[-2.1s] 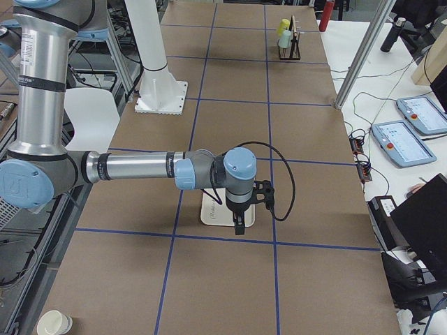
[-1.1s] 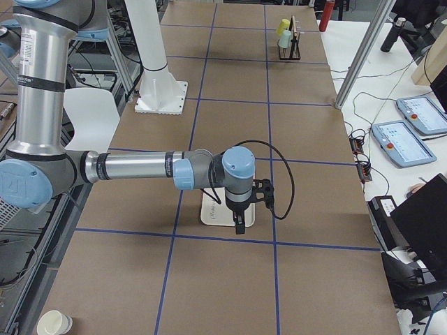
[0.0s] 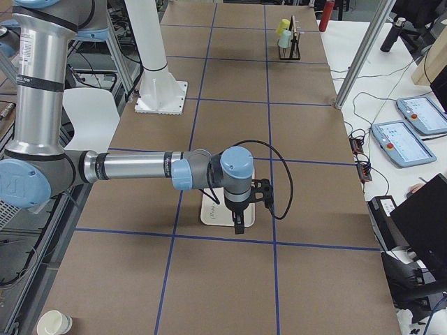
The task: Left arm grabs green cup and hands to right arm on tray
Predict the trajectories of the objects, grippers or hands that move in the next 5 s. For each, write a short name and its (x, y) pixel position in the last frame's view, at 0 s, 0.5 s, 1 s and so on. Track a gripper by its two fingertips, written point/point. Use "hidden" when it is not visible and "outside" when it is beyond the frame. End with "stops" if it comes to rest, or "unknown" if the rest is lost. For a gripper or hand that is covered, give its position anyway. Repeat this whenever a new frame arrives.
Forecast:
pale green cup: (284, 39) (284, 39) (284, 39) (284, 39) (284, 39) (284, 39) (285, 38) (286, 37) (286, 34) (283, 26) (280, 18)
robot's left gripper: outside/(273, 0) (284, 3)/(282, 7) (287, 15)/(286, 21) (285, 26)/(284, 33) (284, 30)/(283, 38) (286, 31)/(284, 40) (286, 32)/(284, 40) (286, 33)/(285, 40) (288, 28)/(287, 34) (284, 17)/(283, 23) (280, 12)/(280, 17)
robot's right gripper: (236, 206)/(239, 230) (235, 206)/(238, 230) (235, 207)/(237, 231) (234, 207)/(237, 231) (234, 207)/(237, 230) (234, 207)/(237, 230) (234, 207)/(237, 230) (235, 207)/(237, 230) (235, 206)/(237, 230) (235, 206)/(238, 229) (239, 193)/(242, 216)

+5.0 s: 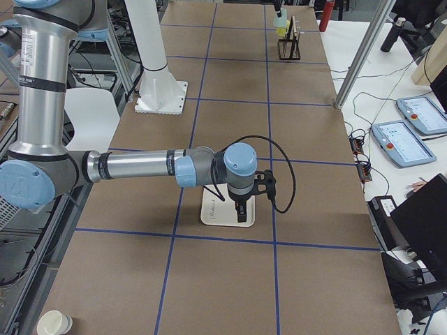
pale green cup: (280, 18) (277, 20) (275, 23) (263, 26) (250, 30) (244, 33) (240, 35) (237, 36) stops
robot's left gripper: (280, 12)/(280, 17) (280, 13)/(282, 14) (273, 21)/(276, 18) (265, 23)/(270, 17) (250, 29)/(255, 21) (235, 34)/(241, 26) (235, 34)/(241, 25) (233, 39)/(240, 30) stops
robot's right gripper: (239, 193)/(242, 216) (258, 168)/(256, 192) (264, 141)/(259, 164) (257, 113)/(255, 136) (251, 83)/(250, 105) (246, 59)/(245, 81) (245, 36)/(241, 56) (247, 27)/(241, 46) (244, 24)/(238, 43) (240, 25)/(235, 44) (239, 25)/(235, 41)

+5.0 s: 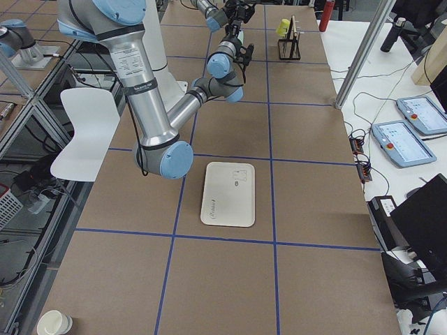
pale green cup: (235, 36) (236, 38) (239, 41) (244, 44) hidden (260, 112) (249, 137) (237, 162) (228, 183) stops
robot's left gripper: (232, 41)/(239, 32) (232, 41)/(239, 31) (235, 42)/(241, 29) (240, 45)/(246, 36) (253, 40)/(257, 36) (265, 33)/(265, 33) (265, 20)/(262, 24) (259, 11)/(255, 16) outside/(254, 4) outside outside
robot's right gripper: (239, 25)/(235, 41) (237, 34)/(236, 38) (236, 38)/(236, 39) (250, 49)/(250, 50) (261, 72)/(261, 73) (262, 106)/(261, 107) (248, 155)/(248, 156) (234, 178)/(234, 179) (227, 175)/(227, 176) (230, 173)/(231, 179) (239, 164)/(241, 180)

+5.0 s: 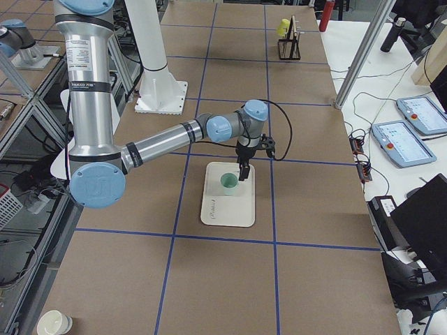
robot's right gripper: (239, 164)/(241, 180) (251, 161)/(255, 178) (242, 175)/(247, 195) (233, 189)/(236, 211) stops

